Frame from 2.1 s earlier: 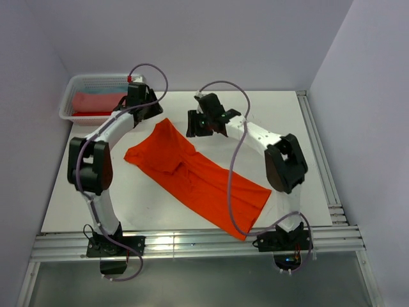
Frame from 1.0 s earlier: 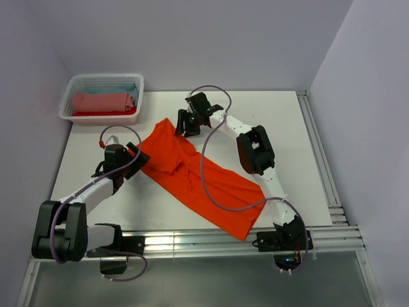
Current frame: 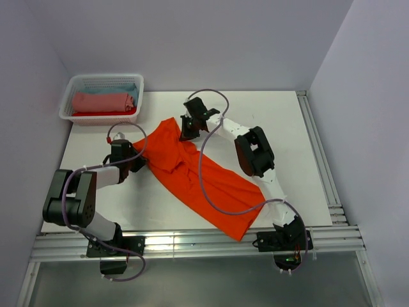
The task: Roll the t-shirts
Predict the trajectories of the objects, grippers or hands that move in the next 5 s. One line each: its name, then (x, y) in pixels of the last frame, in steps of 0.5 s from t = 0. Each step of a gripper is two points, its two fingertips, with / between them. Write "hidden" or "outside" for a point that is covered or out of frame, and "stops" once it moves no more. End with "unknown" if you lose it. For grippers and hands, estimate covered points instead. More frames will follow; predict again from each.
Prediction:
orange t-shirt: (199, 178) (206, 171) (217, 166) (213, 155) (213, 155) (213, 155) (213, 155) (211, 158) (208, 162) stops
robot's left gripper: (147, 160)/(147, 160) (166, 140)/(166, 140) (186, 123)/(186, 123) (183, 114)/(187, 112) (176, 132)/(184, 127) (180, 179)/(189, 176) (185, 194)/(195, 191) (194, 200)/(195, 200) (178, 205)/(191, 203) (177, 211)/(187, 209) (178, 222)/(186, 220)
robot's right gripper: (181, 141)/(181, 141) (204, 131)/(204, 131) (228, 121)/(228, 121) (226, 112)/(229, 115) (237, 128)/(243, 133) (244, 168)/(250, 171) (244, 196)/(250, 199) (237, 205)/(240, 206) (232, 212)/(240, 215) (236, 213)/(246, 215) (238, 217)/(245, 219)

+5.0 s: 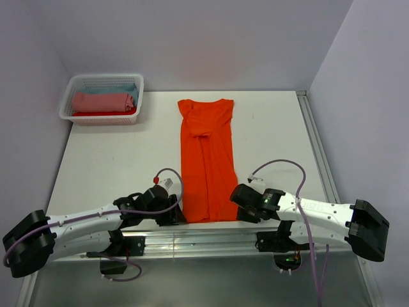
orange t-shirt: (208, 162) (207, 162) (206, 161) (206, 157) (206, 151) (206, 148) (206, 147) stops
robot's left gripper: (178, 222)/(186, 221) (187, 219)/(187, 219) (180, 220)/(180, 220) (182, 203)/(182, 203) (179, 191)/(179, 191) (180, 179)/(180, 179) (177, 175)/(177, 175) (178, 169)/(178, 169) (177, 164)/(182, 163) (168, 170)/(180, 166) (168, 185)/(179, 182)
robot's right gripper: (238, 218)/(245, 219) (238, 217)/(238, 217) (234, 209)/(234, 209) (236, 200)/(236, 200) (234, 187)/(234, 187) (233, 176)/(233, 176) (230, 169)/(230, 169) (231, 166)/(231, 166) (228, 160)/(232, 160) (232, 166)/(240, 167) (231, 180)/(240, 182)

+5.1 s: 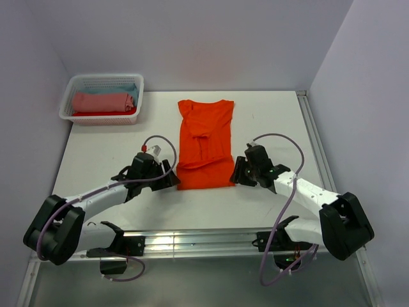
robot's left gripper: (169, 184)/(180, 181) (174, 186)/(183, 183) (176, 187)/(183, 186) (179, 187)/(182, 187) (176, 184)/(176, 184) (170, 190)/(178, 188) (171, 193)/(185, 190) (171, 192)/(183, 189) (174, 188)/(185, 186) (176, 188)/(184, 187) (179, 188)/(179, 188)
robot's right gripper: (230, 180)/(239, 181) (228, 185)/(235, 186) (231, 186)/(236, 187) (231, 186)/(231, 186) (235, 184)/(235, 184) (234, 191)/(240, 192) (230, 195)/(239, 197) (229, 192)/(239, 195) (228, 189)/(237, 191) (229, 186)/(235, 187) (230, 187)/(230, 187)

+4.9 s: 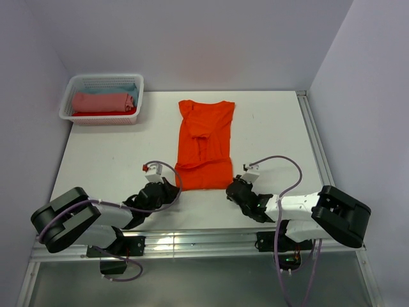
orange t-shirt: (204, 146) (205, 149) (208, 154) (208, 154) (208, 155) (209, 147) (209, 144) (208, 143) stops
robot's left gripper: (179, 188)/(179, 188) (180, 193)/(180, 193) (177, 176)/(177, 176) (175, 199)/(175, 199) (177, 188)/(177, 188) (177, 172)/(177, 172) (179, 153)/(179, 153) (179, 146)/(179, 146) (179, 145)/(179, 145) (181, 142)/(181, 142) (177, 142)/(185, 139)
robot's right gripper: (230, 186)/(230, 186) (229, 194)/(229, 194) (234, 193)/(234, 193) (237, 200)/(237, 200) (237, 196)/(237, 196) (240, 178)/(240, 178) (239, 164)/(239, 164) (237, 154)/(237, 154) (235, 147)/(235, 147) (237, 144)/(237, 144) (234, 144)/(244, 147)

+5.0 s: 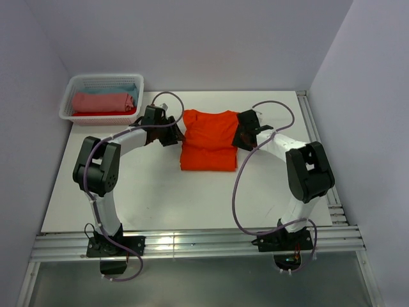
orange t-shirt: (210, 141) (210, 141) (210, 141) (210, 141) (210, 141) (210, 141) (210, 141) (209, 141) (209, 143) (209, 153) (208, 160)
robot's left gripper: (178, 142)/(185, 139) (178, 138)/(183, 135) (182, 142)/(187, 140) (175, 150)/(181, 147) (170, 171)/(181, 168) (175, 166)/(184, 164) (175, 167)/(184, 165) (178, 166)/(187, 166) (182, 167)/(182, 167) (180, 174)/(180, 174) (180, 184)/(180, 184)
robot's right gripper: (235, 145)/(243, 147) (237, 140)/(238, 140) (230, 144)/(230, 144) (235, 148)/(242, 150) (231, 169)/(244, 172) (229, 168)/(240, 171) (233, 169)/(233, 169) (234, 169)/(234, 169) (233, 169)/(233, 169) (234, 182)/(234, 182) (236, 186)/(236, 186)

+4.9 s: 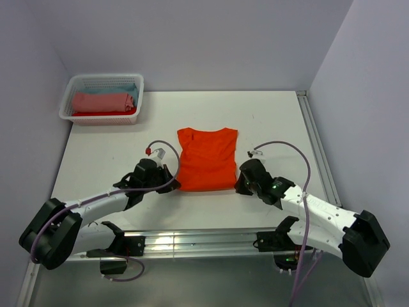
orange t-shirt: (208, 160) (210, 158) (210, 154) (210, 150) (211, 148) (211, 146) (209, 150) (207, 162) stops
robot's left gripper: (180, 184)/(180, 184) (181, 175)/(181, 175) (181, 164)/(181, 164) (184, 151)/(184, 151) (185, 147)/(185, 147) (188, 141)/(190, 140) (184, 149)/(185, 149) (179, 148)/(182, 147) (172, 142)/(181, 139) (166, 168)/(179, 160) (166, 165)/(177, 157)
robot's right gripper: (236, 186)/(236, 186) (238, 179)/(238, 179) (237, 169)/(237, 169) (237, 158)/(237, 158) (235, 150)/(235, 150) (236, 155)/(236, 155) (234, 162)/(234, 162) (226, 181)/(226, 181) (224, 182)/(228, 182) (223, 166)/(234, 167) (194, 154)/(194, 154)

